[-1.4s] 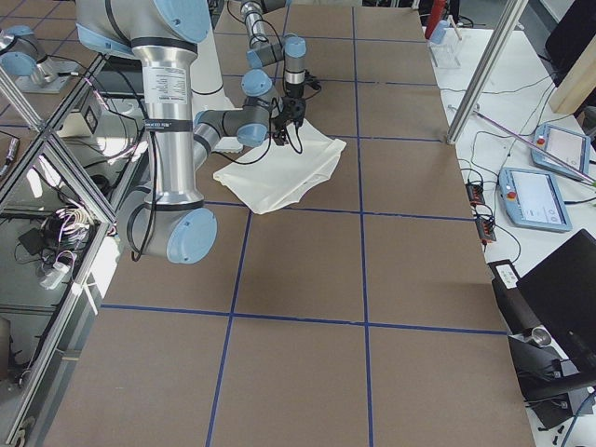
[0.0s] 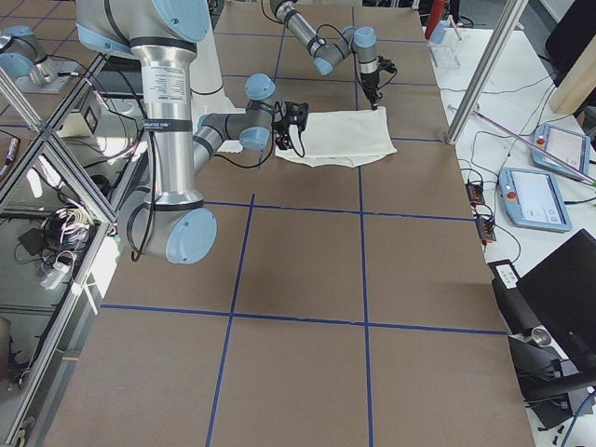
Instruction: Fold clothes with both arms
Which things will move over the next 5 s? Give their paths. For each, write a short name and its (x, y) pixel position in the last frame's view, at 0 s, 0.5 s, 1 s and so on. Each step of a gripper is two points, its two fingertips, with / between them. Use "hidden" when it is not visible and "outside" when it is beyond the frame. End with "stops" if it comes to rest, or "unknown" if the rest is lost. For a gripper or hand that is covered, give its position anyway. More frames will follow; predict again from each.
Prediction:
robot's left gripper: (374, 110)/(374, 110) (385, 114)/(386, 114) (383, 100)/(389, 108) (366, 76)/(370, 85) (351, 66)/(354, 74) (350, 66)/(353, 74) (349, 68)/(352, 76) (348, 69)/(351, 77) (348, 69)/(350, 77) (348, 69)/(351, 77) (341, 75)/(345, 82)
robot's right gripper: (295, 125)/(290, 147) (298, 130)/(293, 151) (303, 131)/(298, 151) (300, 134)/(297, 149) (292, 139)/(290, 153) (288, 145)/(286, 157) (289, 151)/(288, 163) (291, 164)/(290, 176) (303, 155)/(303, 168) (331, 147)/(332, 160) (332, 134)/(334, 149)

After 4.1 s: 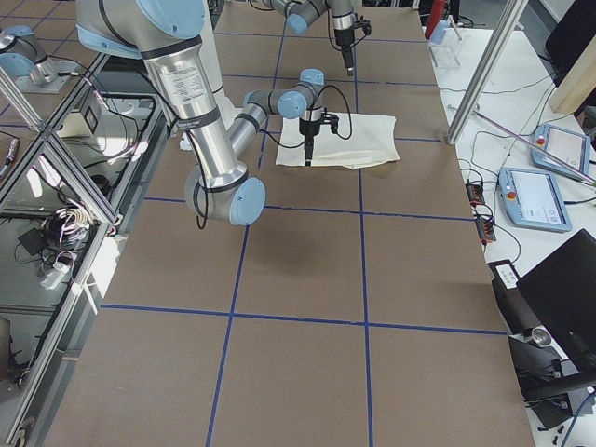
robot's left gripper: (348, 69)/(350, 77) (348, 69)/(351, 77) (336, 78)/(340, 86) (303, 101)/(312, 108) (287, 108)/(297, 116) (286, 109)/(295, 116) (288, 113)/(291, 115) (284, 113)/(285, 113) stops
robot's right gripper: (308, 153)/(308, 166) (334, 146)/(336, 159) (330, 132)/(331, 148) (318, 127)/(317, 144) (317, 123)/(315, 140) (317, 122)/(316, 139) (317, 122)/(316, 139) (313, 122)/(309, 139) (295, 122)/(285, 137) (289, 133)/(276, 146) (282, 146)/(269, 158)

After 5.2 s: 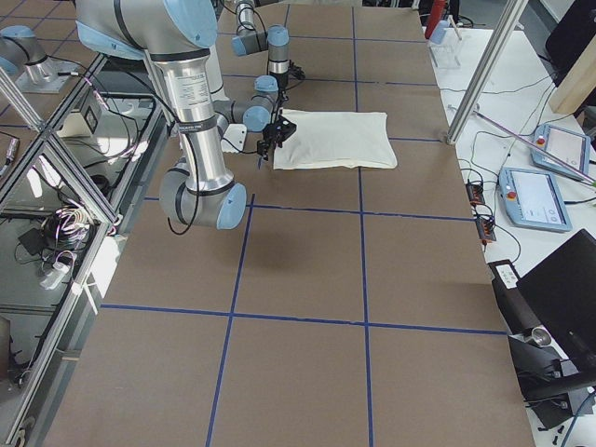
cream cloth garment: (333, 140) (333, 140) (333, 140) (333, 140) (333, 139) (333, 139) (328, 137) (320, 135) (320, 133) (332, 134) (344, 135)
robot's left gripper: (280, 115)/(280, 115) (280, 115)/(280, 115) (280, 115)/(280, 115) (280, 115)/(280, 115) (280, 114)/(280, 114) (280, 114)/(280, 114) (265, 110)/(265, 110) (258, 105)/(258, 106) (301, 91)/(301, 91) (338, 97)/(338, 97) (354, 102)/(355, 102)
robot's right gripper: (280, 148)/(267, 160) (281, 149)/(268, 161) (284, 148)/(270, 160) (283, 150)/(270, 161) (277, 155)/(276, 157) (278, 151)/(278, 152) (268, 145)/(268, 145) (268, 138)/(267, 139) (313, 129)/(312, 130) (357, 131)/(357, 132) (368, 140)/(367, 140)

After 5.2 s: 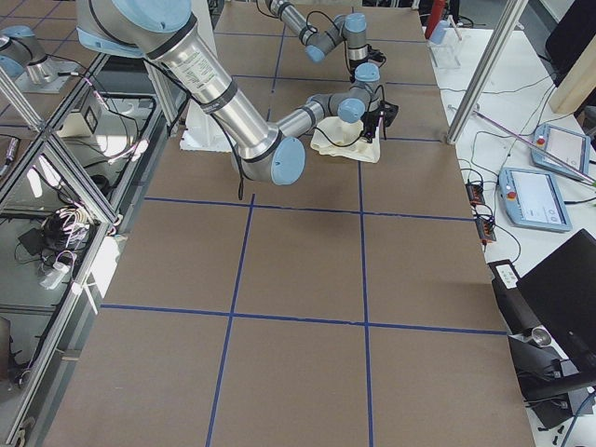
robot's left gripper: (361, 101)/(362, 101) (377, 87)/(387, 91) (374, 74)/(385, 78) (373, 72)/(383, 76) (372, 72)/(383, 76) (372, 72)/(383, 76) (372, 72)/(383, 76) (372, 73)/(382, 76) (372, 73)/(382, 76) (372, 73)/(382, 76) (370, 65)/(378, 68)
robot's right gripper: (372, 138)/(370, 142) (383, 133)/(376, 148) (373, 127)/(368, 143) (351, 128)/(346, 144) (345, 132)/(342, 144) (344, 139)/(343, 145) (344, 140)/(343, 143) (354, 134)/(354, 135) (370, 142)/(370, 142) (374, 142)/(372, 149) (388, 141)/(384, 159)

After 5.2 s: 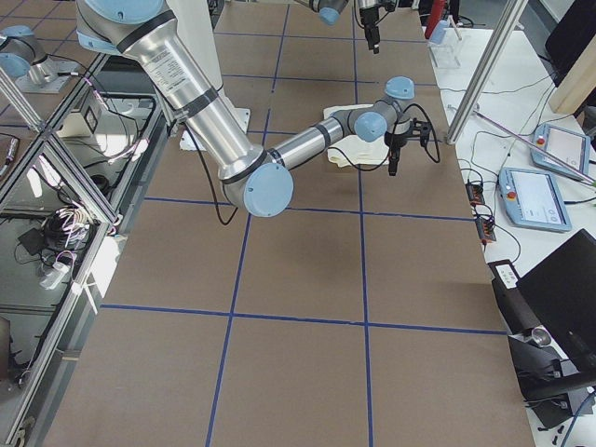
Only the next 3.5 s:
robot's left gripper: (372, 49)/(376, 53) (374, 1)/(371, 10) outside outside outside outside stops
robot's right gripper: (394, 158)/(393, 177) (388, 227)/(394, 252) (341, 275)/(345, 307) (329, 284)/(330, 317) (328, 285)/(328, 318) (331, 284)/(329, 317) (327, 291)/(324, 324) (327, 291)/(324, 324)

